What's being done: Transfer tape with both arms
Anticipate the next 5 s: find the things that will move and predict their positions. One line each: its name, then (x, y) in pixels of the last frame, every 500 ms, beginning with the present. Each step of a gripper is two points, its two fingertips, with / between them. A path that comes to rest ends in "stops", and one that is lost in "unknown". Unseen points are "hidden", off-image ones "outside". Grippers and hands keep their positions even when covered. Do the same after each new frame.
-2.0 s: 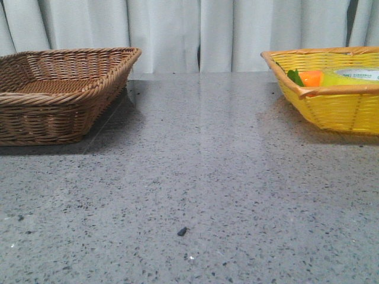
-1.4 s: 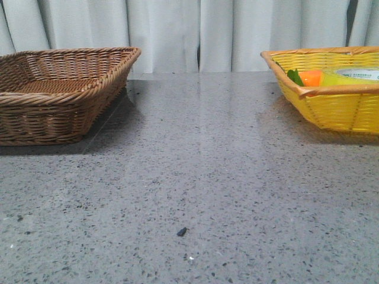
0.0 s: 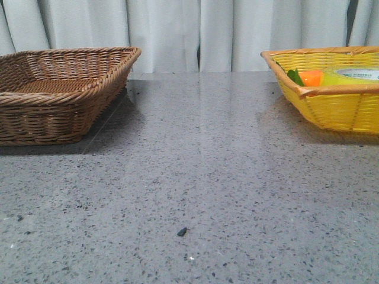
yellow tape roll: (361, 93) (361, 93) (361, 93) (361, 93) (361, 93) hidden (214, 55) (210, 91) (210, 99) stops
right black gripper: outside outside outside (340, 26)/(378, 25) (331, 61)/(363, 59) outside (175, 46)/(194, 43) (171, 15)/(209, 20) outside outside outside

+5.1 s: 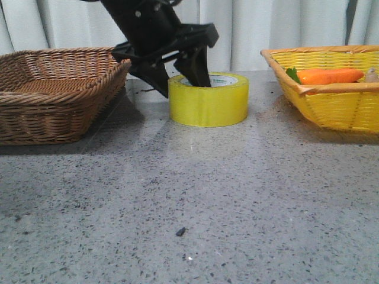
yellow tape roll: (210, 99) (216, 36) (153, 28) (44, 57) (15, 84) (13, 89) stops
left black gripper: (169, 98)/(207, 92) outside outside (0, 52)/(7, 50) outside outside outside outside outside outside outside

